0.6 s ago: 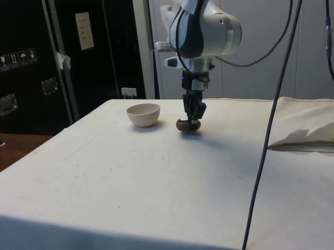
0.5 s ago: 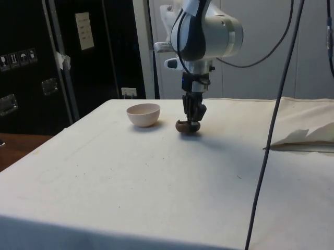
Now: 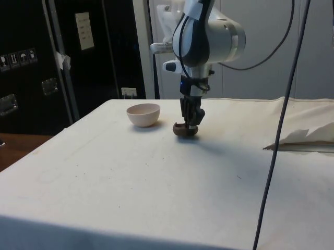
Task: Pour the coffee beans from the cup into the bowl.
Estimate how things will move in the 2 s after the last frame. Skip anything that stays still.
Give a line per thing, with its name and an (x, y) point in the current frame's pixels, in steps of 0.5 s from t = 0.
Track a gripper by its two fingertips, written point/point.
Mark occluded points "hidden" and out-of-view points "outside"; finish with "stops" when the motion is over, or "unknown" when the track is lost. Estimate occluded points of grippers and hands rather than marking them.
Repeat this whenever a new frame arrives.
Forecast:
black robot gripper: (187, 128)/(189, 131) (183, 124)/(191, 133) (176, 119)/(186, 132) (166, 112)/(175, 125) (162, 106)/(170, 119)

